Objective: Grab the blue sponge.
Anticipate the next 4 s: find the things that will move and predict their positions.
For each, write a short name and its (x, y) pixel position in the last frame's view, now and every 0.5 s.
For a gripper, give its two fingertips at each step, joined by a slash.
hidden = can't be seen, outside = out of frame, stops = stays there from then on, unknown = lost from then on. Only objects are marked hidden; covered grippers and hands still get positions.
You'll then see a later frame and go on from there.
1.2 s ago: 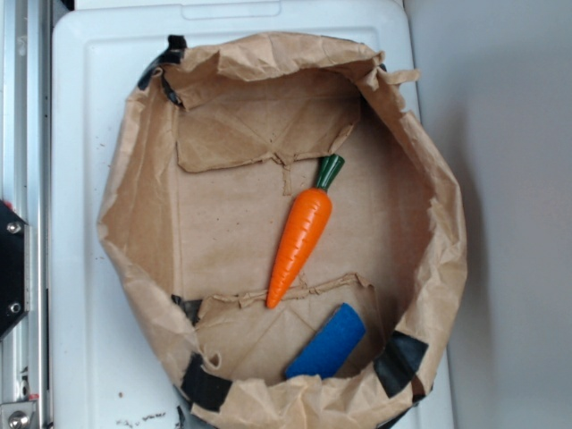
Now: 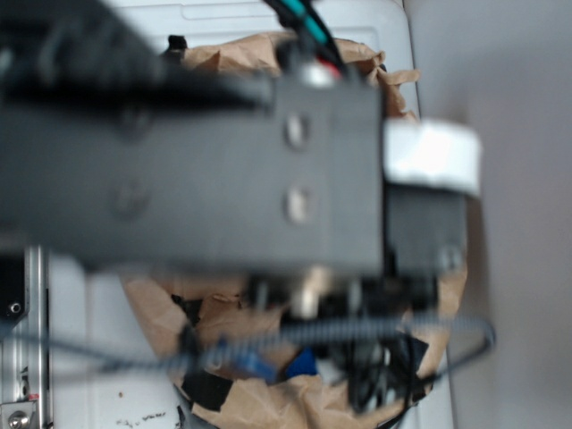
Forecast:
blue sponge: (325, 348) (325, 348) (325, 348) (325, 348) hidden (325, 348) hidden hidden (306, 274)
black robot gripper: (326, 259)/(344, 335) (295, 235)/(317, 308) (264, 210)/(290, 282) (284, 259)/(331, 311) (295, 308)/(351, 351) (298, 317)/(353, 357) (303, 325)/(348, 358) (300, 283)/(341, 315) (295, 238)/(338, 272)

